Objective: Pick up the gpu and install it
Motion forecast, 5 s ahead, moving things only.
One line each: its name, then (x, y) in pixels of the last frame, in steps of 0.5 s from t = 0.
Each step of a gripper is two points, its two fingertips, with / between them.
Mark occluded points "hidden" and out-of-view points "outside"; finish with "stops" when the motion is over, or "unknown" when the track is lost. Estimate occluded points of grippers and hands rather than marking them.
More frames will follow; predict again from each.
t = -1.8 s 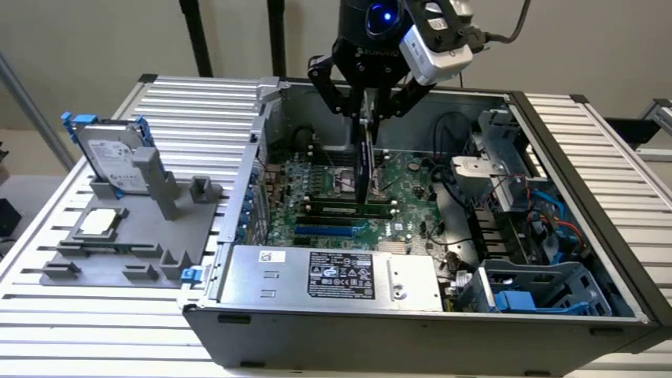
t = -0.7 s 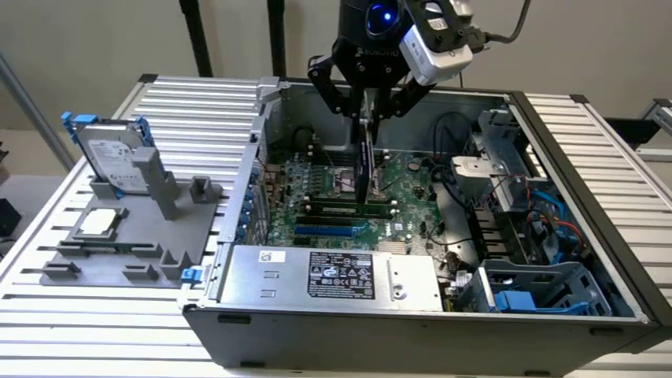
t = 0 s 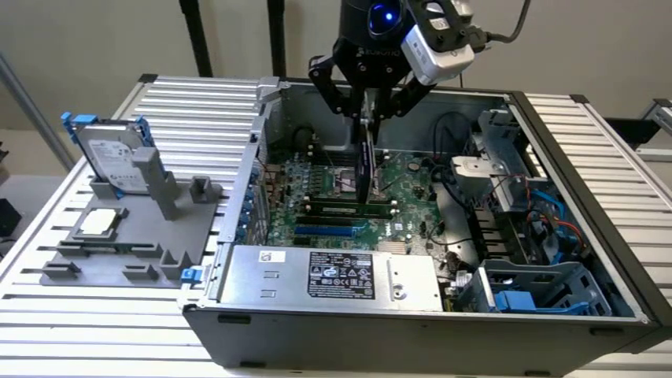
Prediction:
gripper: (363, 140)/(363, 140) (363, 140)/(363, 140) (363, 141)/(363, 141) (362, 143)/(362, 143) (362, 145)/(362, 145) (362, 148)/(362, 148) (361, 150)/(361, 150) (361, 153)/(361, 153) (360, 155)/(360, 155) stops

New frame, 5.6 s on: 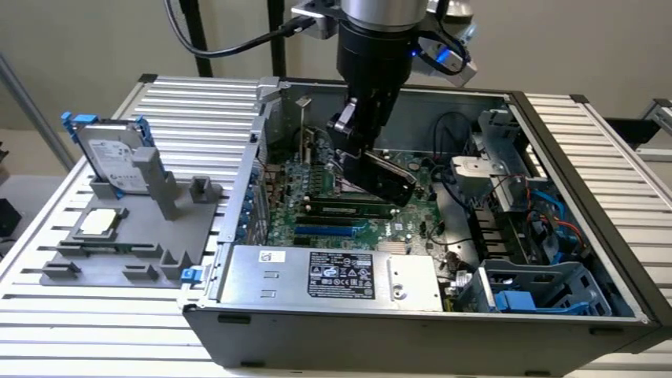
graphics card: (363, 168) (362, 169) (361, 171) (360, 173) (358, 176) (356, 179) (355, 182) (350, 186) (344, 192) (337, 197) (330, 201)
gripper: (359, 163)/(359, 163) (358, 165)/(358, 165) (358, 167)/(358, 167) (358, 170)/(358, 170) (357, 172)/(357, 172) (357, 174)/(357, 174) (355, 179)/(355, 179) (349, 184)/(349, 184) (346, 189)/(346, 189) (337, 194)/(337, 194) (329, 199)/(329, 199)

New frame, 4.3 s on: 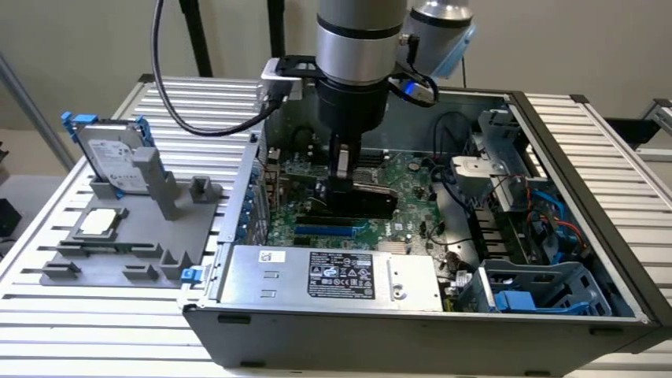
graphics card: (340, 195) (333, 199) (327, 203) (323, 206) stops
gripper: (341, 193)/(341, 193) (332, 198)/(332, 198) (325, 202)/(325, 202) (325, 203)/(325, 203) stops

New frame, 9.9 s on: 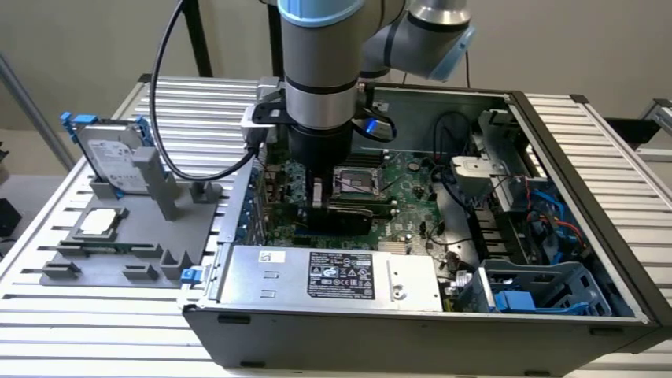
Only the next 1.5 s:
gripper: (319, 218)/(319, 218) (320, 207)/(319, 224) (321, 184)/(318, 229) (321, 173)/(319, 218)

